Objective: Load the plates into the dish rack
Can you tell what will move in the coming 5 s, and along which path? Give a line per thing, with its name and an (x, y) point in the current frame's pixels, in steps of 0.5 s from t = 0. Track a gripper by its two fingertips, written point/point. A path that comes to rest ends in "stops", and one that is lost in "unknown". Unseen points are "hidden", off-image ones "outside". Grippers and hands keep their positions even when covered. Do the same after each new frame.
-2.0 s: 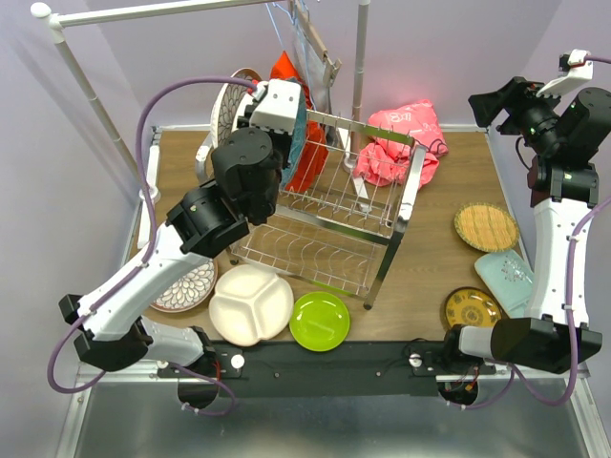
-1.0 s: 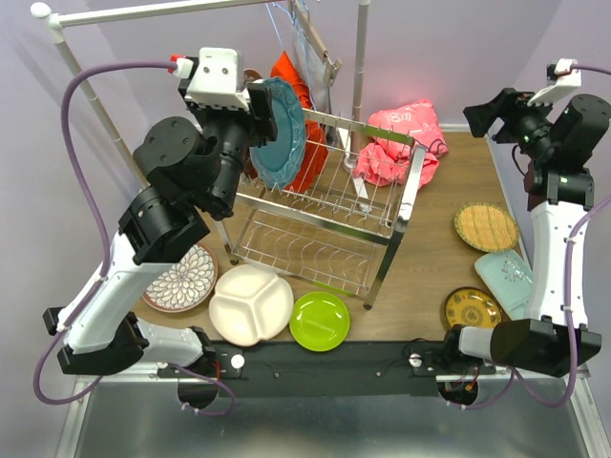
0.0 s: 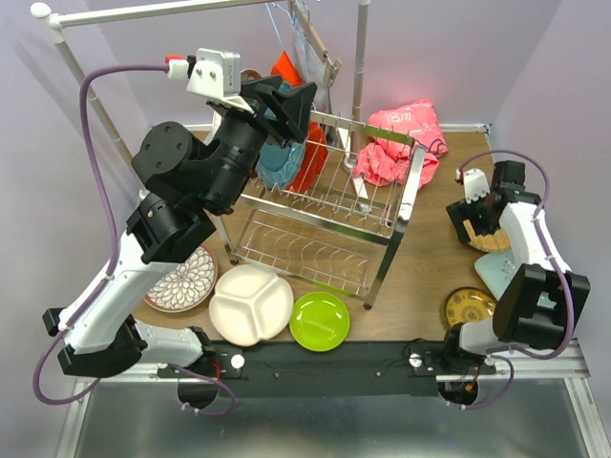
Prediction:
woven yellow bamboo plate: (486, 227) (487, 225) (489, 223) (491, 207) (494, 176) (509, 99) (460, 69) (426, 75) (402, 84) (393, 85) (347, 56)
robot's left gripper: (282, 76)/(313, 82) (277, 66)/(308, 70) (280, 64)/(310, 67) (277, 65)/(307, 68) (277, 59)/(306, 63) (302, 29)/(330, 36) (347, 37)/(372, 43) (375, 66)/(397, 65) (371, 82)/(390, 78) (371, 81)/(371, 81) (322, 42)/(322, 42)
robot's right gripper: (461, 239)/(490, 226) (466, 260)/(490, 241) (478, 249)/(494, 232) (484, 236)/(486, 234) (489, 199)/(489, 199) (506, 132)/(506, 132) (474, 107)/(474, 107) (450, 106)/(450, 106) (426, 111)/(426, 111) (415, 125)/(422, 109) (420, 135)/(444, 102)

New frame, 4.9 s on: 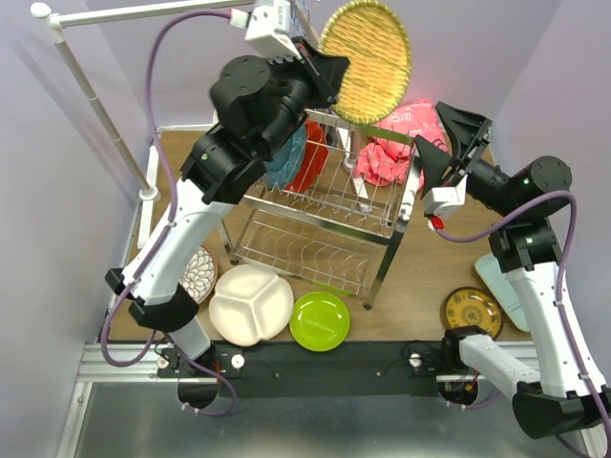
woven yellow bamboo plate: (365, 62) (298, 41) (295, 84) (300, 110) (302, 125) (301, 137) (301, 142) (298, 143) (296, 145) stops
robot's left gripper: (341, 57)/(341, 57) (275, 32)/(275, 32) (273, 83)/(273, 83) (288, 102)/(288, 102) (293, 116)/(293, 116) (294, 129)/(294, 129) (295, 133)/(295, 133) (292, 134)/(292, 134) (287, 132)/(294, 134) (272, 107)/(295, 112) (259, 95)/(289, 100)
robot's right gripper: (416, 136)/(436, 105) (445, 98)/(492, 68) (465, 91)/(511, 89) (468, 97)/(511, 100) (469, 96)/(511, 101) (472, 96)/(514, 101) (474, 96)/(515, 102) (474, 96)/(515, 102) (473, 96)/(514, 102) (471, 97)/(512, 102) (463, 105)/(504, 108)

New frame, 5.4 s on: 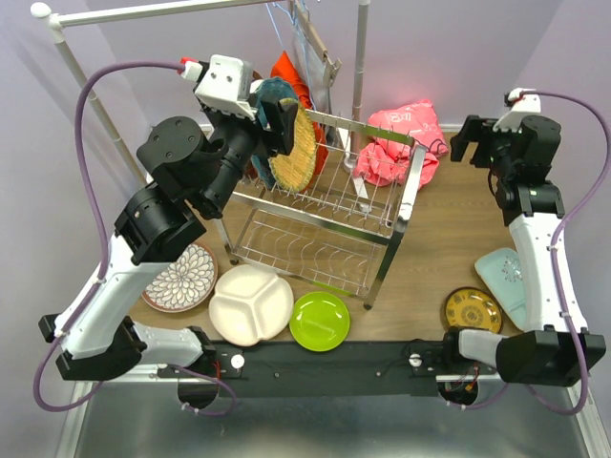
yellow patterned plate with dark rim: (473, 313) (473, 313) (472, 312) (470, 306) (459, 298) (461, 294) (462, 290) (459, 283) (453, 282) stops
robot's left gripper: (259, 96)/(295, 104) (274, 105)/(308, 116) (285, 105)/(318, 117) (296, 104)/(328, 116) (296, 101)/(327, 114) (297, 101)/(328, 114) (297, 102)/(328, 115) (297, 102)/(328, 114) (302, 103)/(332, 116) (291, 103)/(322, 116) (275, 117)/(305, 128)
robot's right gripper: (453, 139)/(490, 141) (452, 217)/(486, 213) (465, 278)/(498, 267) (470, 283)/(500, 273) (472, 277)/(502, 269) (471, 264)/(502, 257) (470, 275)/(497, 269) (473, 272)/(500, 266) (461, 259)/(490, 251) (432, 264)/(453, 250) (440, 263)/(449, 250)

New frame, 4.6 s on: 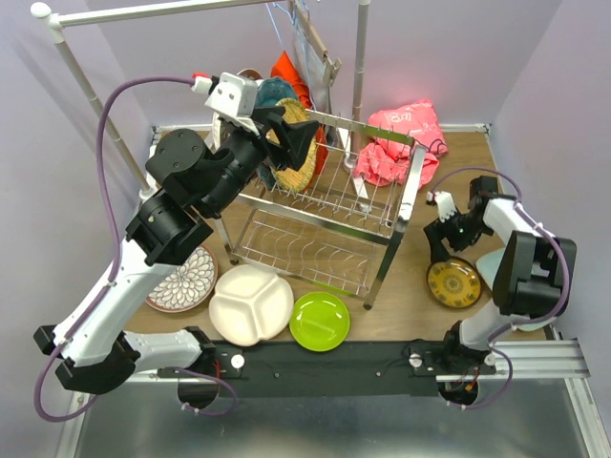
yellow patterned plate with dark rim: (453, 282) (453, 283) (451, 286) (446, 284) (450, 255) (466, 198) (477, 126) (477, 63) (443, 69) (414, 75) (402, 80)
robot's left gripper: (286, 109)/(316, 121) (274, 117)/(305, 128) (272, 110)/(303, 120) (275, 107)/(306, 116) (268, 94)/(300, 104) (274, 83)/(307, 95) (279, 79)/(312, 92) (314, 72)/(344, 85) (359, 76)/(378, 82) (362, 89)/(379, 91) (365, 87)/(366, 87)
robot's right gripper: (432, 261)/(449, 247) (442, 268)/(447, 255) (445, 268)/(446, 261) (447, 267)/(447, 266) (455, 234)/(456, 234) (490, 179)/(491, 179) (539, 98)/(540, 98) (513, 61)/(513, 61) (469, 68)/(470, 68) (445, 71)/(445, 71) (432, 79)/(432, 79)

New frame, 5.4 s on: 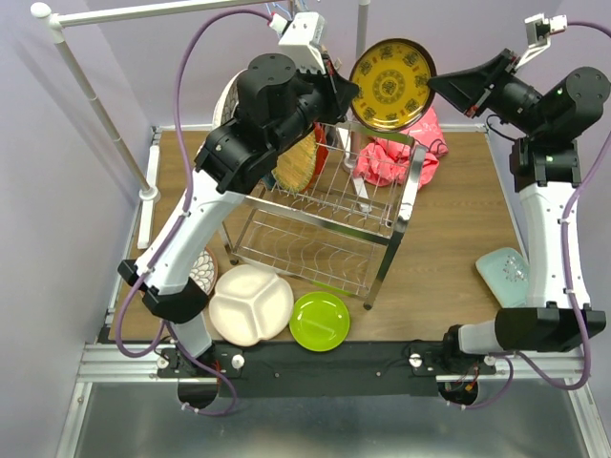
yellow patterned plate with dark rim: (392, 85) (340, 69) (313, 78) (318, 112) (316, 133) (313, 145) (310, 151) (308, 157) stops
robot's left gripper: (355, 86)/(355, 86) (299, 69)/(299, 69) (268, 86)/(268, 86) (285, 119)/(285, 119) (297, 137)/(297, 137) (297, 143)/(297, 143) (295, 145)/(295, 145) (295, 148)/(302, 150) (288, 138)/(310, 141) (251, 114)/(275, 113) (264, 114)/(286, 117)
robot's right gripper: (427, 81)/(429, 80) (434, 104)/(450, 79) (443, 101)/(465, 87) (445, 106)/(469, 97) (448, 108)/(472, 102) (451, 108)/(475, 102) (452, 110)/(476, 105) (453, 110)/(478, 105) (450, 115)/(474, 106) (440, 144)/(466, 130) (432, 214)/(457, 194)

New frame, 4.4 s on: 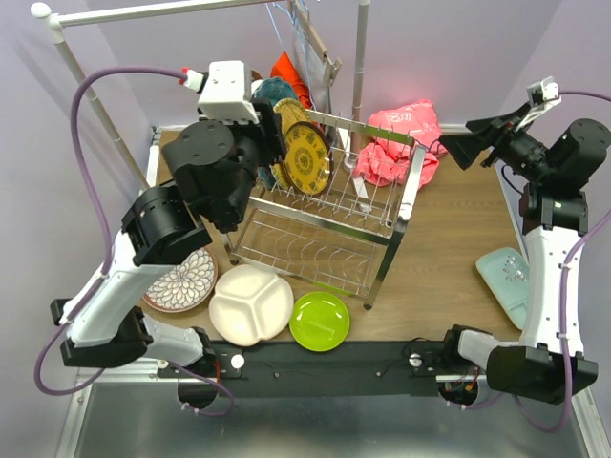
mint green rectangular plate: (516, 289) (516, 289) (516, 289) (516, 289) (517, 289) (520, 287) (520, 282) (514, 249) (503, 186) (494, 146) (486, 119)
robot's left gripper: (254, 115)/(278, 115) (261, 111)/(283, 114) (264, 141)/(283, 149) (256, 172)/(272, 181) (288, 151)/(305, 161) (296, 145)/(314, 157) (299, 140)/(317, 152) (299, 124)/(318, 136) (304, 70)/(329, 80) (356, 74)/(376, 84) (366, 85)/(387, 91)
robot's right gripper: (442, 136)/(467, 124) (434, 197)/(460, 177) (429, 262)/(448, 237) (450, 272)/(477, 256) (476, 298)/(505, 284) (486, 294)/(509, 283) (496, 290)/(498, 289) (493, 266)/(493, 266) (489, 214)/(489, 214) (488, 171)/(488, 171) (481, 150)/(481, 150)

